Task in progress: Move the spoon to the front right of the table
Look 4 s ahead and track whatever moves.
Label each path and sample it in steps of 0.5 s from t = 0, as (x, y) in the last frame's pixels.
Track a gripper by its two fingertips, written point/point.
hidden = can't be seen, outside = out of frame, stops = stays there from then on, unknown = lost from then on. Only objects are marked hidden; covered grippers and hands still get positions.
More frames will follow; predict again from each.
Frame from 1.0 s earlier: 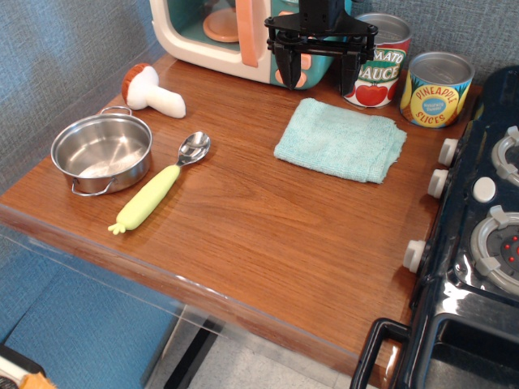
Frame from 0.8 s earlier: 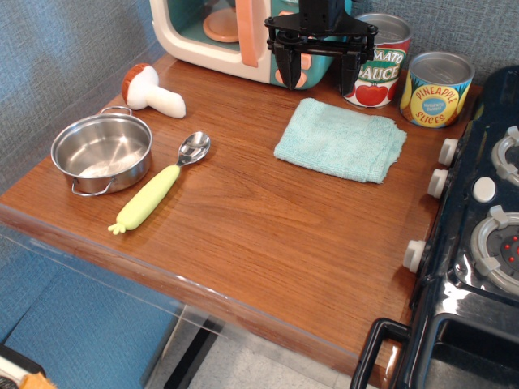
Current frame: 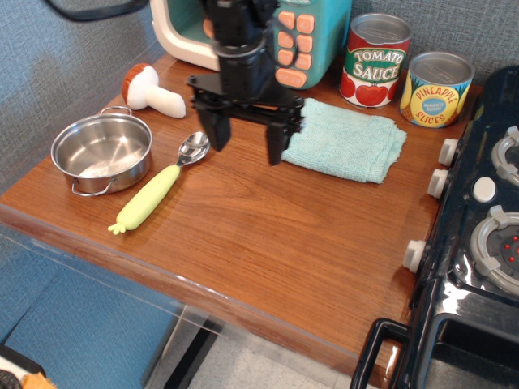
spoon with yellow-green handle: (160, 184) (160, 184) (160, 184) (160, 185) (166, 183) (280, 203) (330, 254) stops
black robot gripper: (219, 150)/(274, 164) (174, 173)/(227, 189) (132, 188)/(184, 200) (138, 195)/(174, 203) (149, 194)/(178, 200) (261, 216)/(293, 223) (308, 267)/(341, 277) (302, 244)/(354, 259) (297, 221)/(367, 241)

